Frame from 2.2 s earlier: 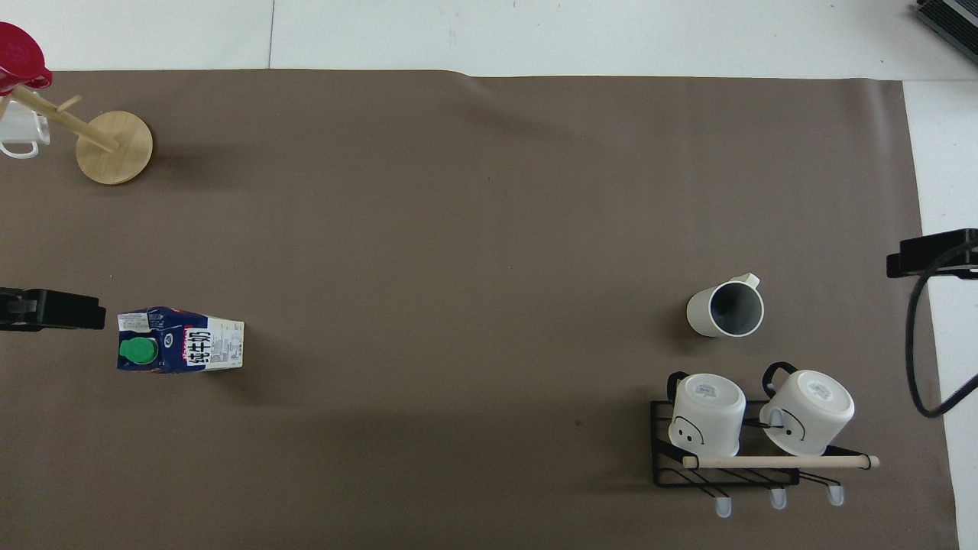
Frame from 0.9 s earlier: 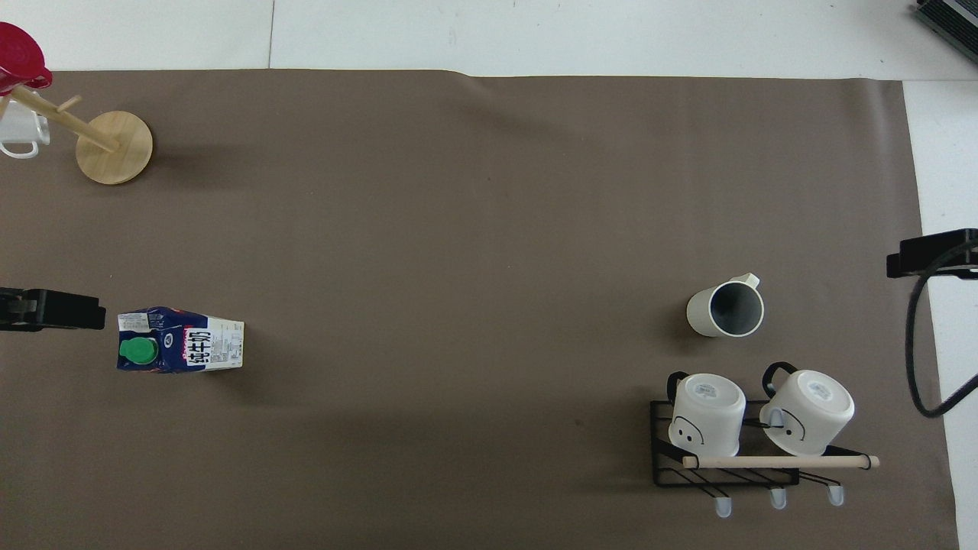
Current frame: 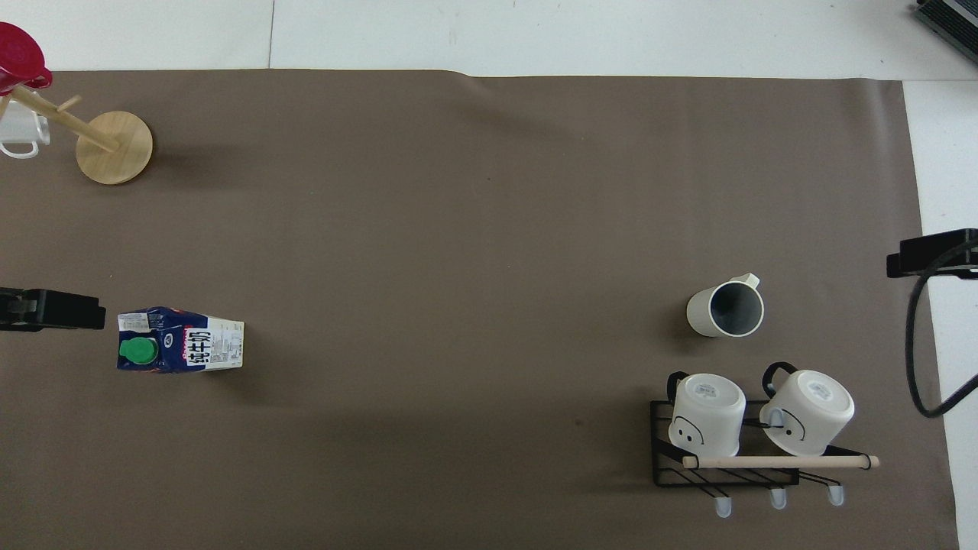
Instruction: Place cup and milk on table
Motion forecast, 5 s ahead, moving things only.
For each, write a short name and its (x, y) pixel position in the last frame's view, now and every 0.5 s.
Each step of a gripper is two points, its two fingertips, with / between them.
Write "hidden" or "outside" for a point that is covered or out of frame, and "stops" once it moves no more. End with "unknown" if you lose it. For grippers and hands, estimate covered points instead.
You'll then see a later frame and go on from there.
white mug with dark interior: (726, 309) (726, 309) (726, 309) (726, 309) (726, 309) (726, 309) (726, 309) (726, 309) (726, 308) (713, 300) (631, 286)
robot's left gripper: (93, 315)/(0, 316) (93, 315)/(0, 316) (93, 315)/(0, 316) (93, 315)/(0, 316) (93, 315)/(0, 316) (92, 315)/(0, 316) (90, 315)/outside (90, 316)/outside (94, 322)/(3, 321) (122, 322)/(43, 321) (147, 330)/(73, 328)
robot's right gripper: outside/(895, 265) outside/(895, 265) outside/(895, 265) outside/(892, 279) (854, 265)/(778, 269) (759, 281)/(696, 286) (737, 307)/(679, 309) (730, 308)/(674, 310) (706, 310)/(692, 310) (690, 282)/(688, 282) (598, 279)/(596, 279)

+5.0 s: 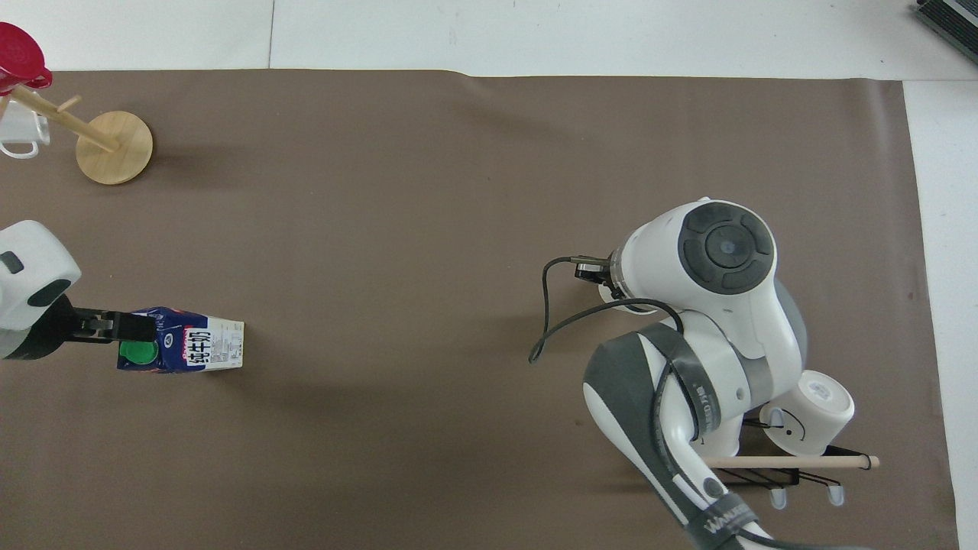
white mug with dark interior: (631, 286) hidden hidden hidden hidden hidden (507, 298) stops
blue milk carton with green cap: (180, 341) (180, 341) (180, 341) (180, 340) (179, 338) (177, 335) (188, 321) (298, 321) (359, 319) (416, 316) (426, 307)
robot's left gripper: (146, 329)/(72, 327) (166, 333)/(94, 330) (179, 334)/(110, 330) (177, 334)/(125, 330) (168, 332)/(134, 329) (155, 317)/(122, 314) (228, 316)/(197, 316) (288, 308)/(256, 310) (374, 315)/(343, 320) (424, 302)/(396, 307) (428, 296)/(400, 301)
robot's right gripper: (605, 279)/(603, 279) (503, 306)/(500, 306) (485, 299)/(483, 298) (483, 302)/(481, 301) (501, 302)/(461, 295) (567, 278)/(502, 269) (684, 257)/(612, 250) (807, 257)/(729, 249) (896, 282)/(815, 269) (969, 277)/(885, 264) outside/(947, 267)

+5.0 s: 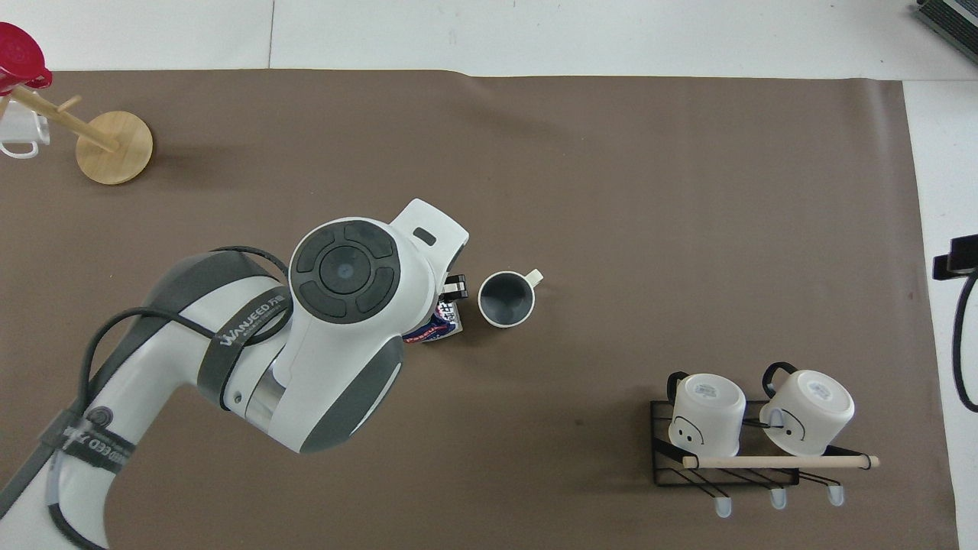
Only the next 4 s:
robot's left gripper: (428, 296)/(400, 301) (423, 292)/(395, 297) (438, 289)/(381, 297) (420, 285)/(350, 292) (303, 272)/(219, 270) (143, 262)/(48, 253) (102, 264)/(8, 255) (123, 274)/(32, 265) (114, 278)/(21, 271)
robot's right gripper: outside/(944, 267) outside/(901, 268) (970, 277)/(879, 269) stops

